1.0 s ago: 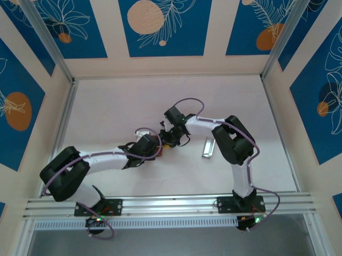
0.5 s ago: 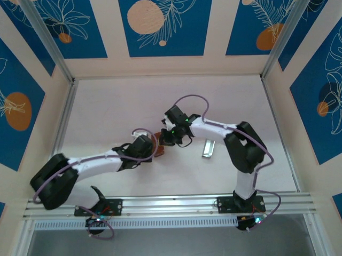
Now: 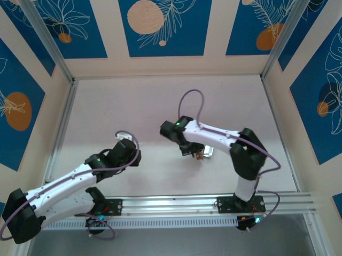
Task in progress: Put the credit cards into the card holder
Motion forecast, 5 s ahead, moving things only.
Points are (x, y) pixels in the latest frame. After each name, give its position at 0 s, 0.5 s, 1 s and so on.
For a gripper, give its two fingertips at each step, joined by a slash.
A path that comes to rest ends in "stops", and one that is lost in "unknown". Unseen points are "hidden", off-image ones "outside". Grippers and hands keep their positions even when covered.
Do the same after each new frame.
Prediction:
brown leather card holder: (196, 148) (182, 154) (177, 156) stops
robot's left gripper: (133, 153)/(138, 153) (128, 154)/(133, 154) (156, 145)/(159, 146) (180, 144)/(182, 145) (180, 147)/(182, 147) (180, 148)/(181, 148) (180, 148)/(181, 148) (181, 148)/(182, 148) (175, 145)/(177, 146) (172, 153)/(174, 153) (173, 153)/(174, 153)
robot's right gripper: (197, 149)/(198, 148) (166, 159)/(172, 156) (185, 146)/(191, 145) (192, 147)/(198, 148) (190, 148)/(194, 149) (191, 148)/(193, 149) (190, 149)/(191, 149) (185, 151)/(185, 151) (184, 151)/(184, 151) (182, 152)/(182, 152) (178, 154)/(178, 154)

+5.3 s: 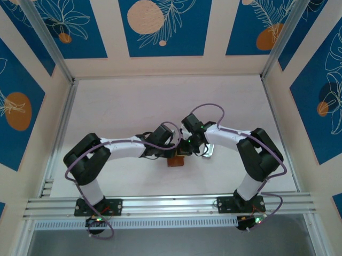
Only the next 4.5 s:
robot's left gripper: (173, 153)/(174, 153) (170, 153)/(172, 153) (164, 154)/(166, 154) (160, 156)/(161, 156) (161, 156)/(162, 156) (161, 156)/(163, 156) (161, 157)/(163, 156) (162, 156)/(163, 156) (144, 137)/(162, 137) (92, 133)/(113, 131)
robot's right gripper: (178, 154)/(178, 154) (176, 154)/(176, 154) (173, 154)/(173, 154) (173, 154)/(173, 154) (173, 155)/(173, 155) (173, 155)/(173, 155) (173, 156)/(173, 156) (173, 156)/(174, 156) (183, 132)/(202, 132) (228, 131)/(248, 136)

